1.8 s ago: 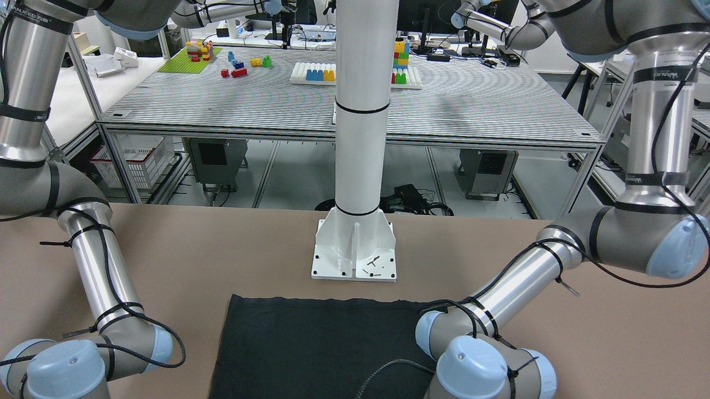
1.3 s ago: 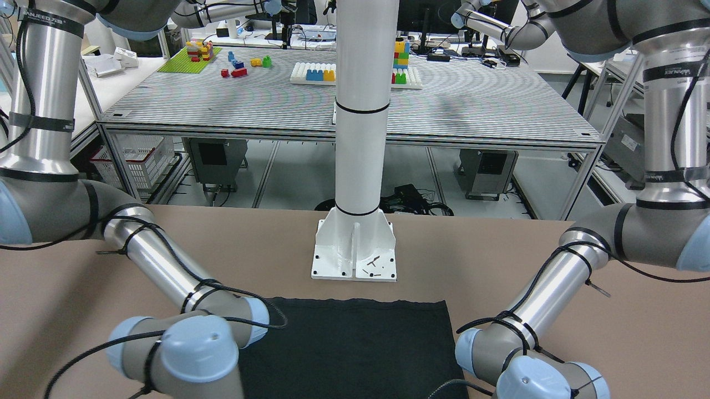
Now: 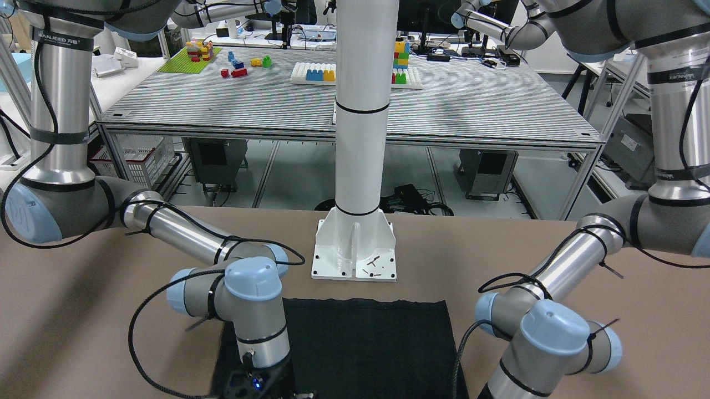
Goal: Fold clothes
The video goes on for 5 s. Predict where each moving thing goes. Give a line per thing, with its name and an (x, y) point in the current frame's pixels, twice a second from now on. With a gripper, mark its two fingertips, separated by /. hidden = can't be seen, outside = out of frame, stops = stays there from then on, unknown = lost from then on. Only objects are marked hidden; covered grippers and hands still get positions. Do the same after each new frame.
left gripper: outside outside (252, 307)/(278, 310) (242, 295)/(266, 296) (242, 294)/(266, 295) (239, 295)/(264, 296) (237, 297)/(256, 298) (235, 299)/(248, 301) (235, 300)/(242, 300) (242, 285)/(245, 285) (246, 271)/(250, 271)
right gripper: outside outside (424, 310)/(449, 315) (429, 301)/(453, 303) (434, 302)/(447, 304) (438, 303)/(443, 304) (440, 303)/(443, 304) (440, 303)/(444, 305) (438, 301)/(441, 302) (436, 283)/(439, 285) (441, 273)/(444, 274)

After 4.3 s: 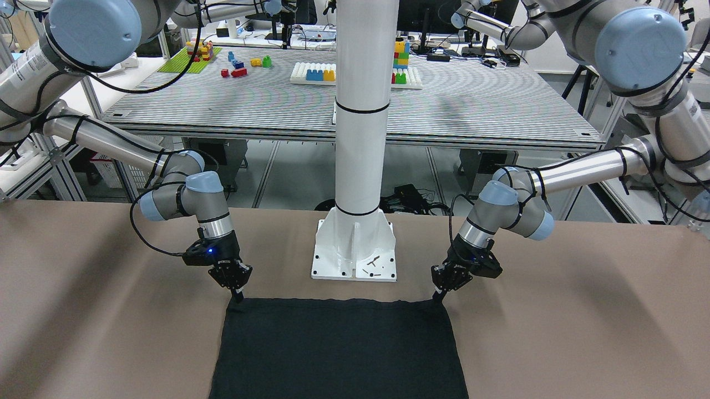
black cloth: (338, 350) (342, 342) (344, 350) (345, 362) (346, 374) (345, 381) (344, 387) stops
left gripper: (236, 299)/(240, 299) (248, 267)/(252, 267) (237, 289)/(241, 289) (221, 323)/(225, 323) (205, 357)/(209, 357) outside outside outside outside outside outside
right gripper: (436, 298)/(439, 299) (435, 266)/(438, 267) (451, 296)/(455, 297) (472, 340)/(476, 341) (492, 383)/(496, 385) outside outside outside outside outside outside

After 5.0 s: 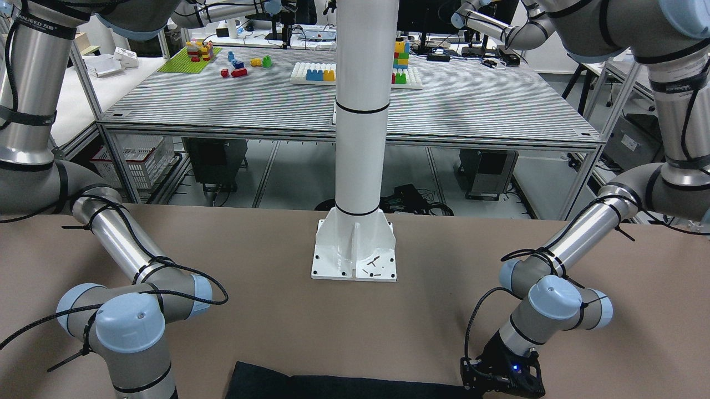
black cloth: (344, 388) (346, 387) (347, 386) (354, 387) (363, 389) (363, 389) (362, 388) (345, 380) (330, 372) stops
left gripper: outside outside outside outside outside outside outside outside (260, 374)/(267, 369) (247, 380)/(274, 372) (241, 383)/(278, 373)

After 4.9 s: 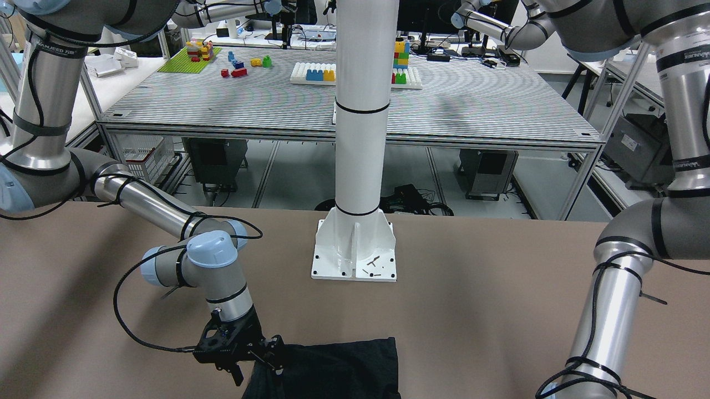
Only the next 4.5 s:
black cloth: (326, 371) (326, 371) (326, 371) (326, 371) (326, 371) (326, 371) (326, 371) (326, 371) (326, 371) (313, 366)
left gripper: (238, 385)/(278, 374) (248, 379)/(278, 372) (257, 373)/(278, 371) (265, 368)/(277, 370) (267, 367)/(276, 369) (268, 367)/(275, 369) (268, 367)/(274, 368) (268, 368)/(273, 368) (266, 362)/(271, 362) (244, 341)/(248, 341)

